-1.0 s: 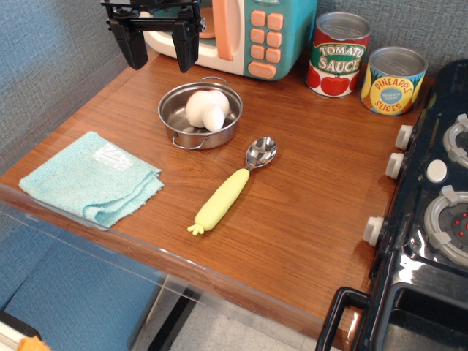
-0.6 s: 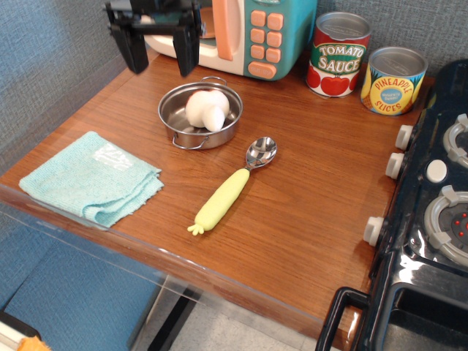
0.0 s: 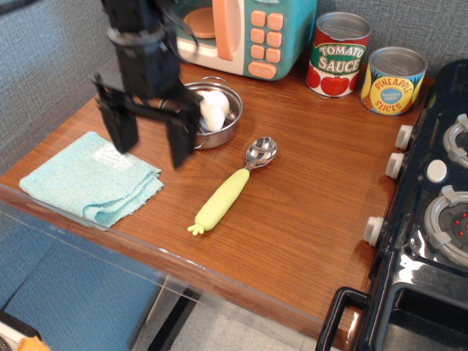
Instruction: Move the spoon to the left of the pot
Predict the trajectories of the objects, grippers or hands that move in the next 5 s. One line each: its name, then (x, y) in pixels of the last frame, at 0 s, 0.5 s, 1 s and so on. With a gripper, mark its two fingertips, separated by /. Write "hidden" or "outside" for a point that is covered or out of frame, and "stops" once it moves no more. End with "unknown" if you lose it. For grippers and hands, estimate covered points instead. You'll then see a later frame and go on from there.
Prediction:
spoon with yellow-green handle: (233, 186) (233, 186) (234, 189) (234, 188) (235, 191) (213, 121) (170, 78) (137, 88) (105, 99) (119, 105) (121, 108)
black robot gripper: (125, 151)/(179, 166) (165, 192)/(217, 209) (194, 226)/(241, 246) (199, 226)/(231, 239) (200, 229)/(224, 238) (170, 151)/(194, 162) (127, 103)/(151, 112) (97, 107)/(118, 117) (67, 112)/(86, 121) (80, 123)/(100, 133) (74, 99)/(105, 118)

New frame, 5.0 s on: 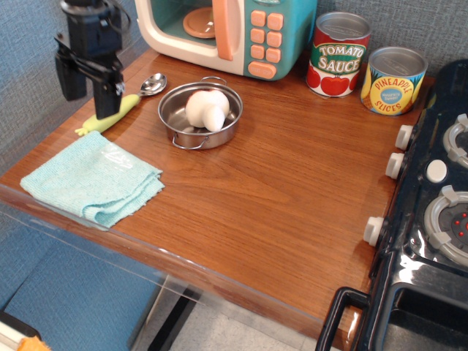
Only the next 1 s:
black robot gripper: (74, 99)/(105, 118) (63, 88)/(94, 108) (63, 88)/(94, 108)

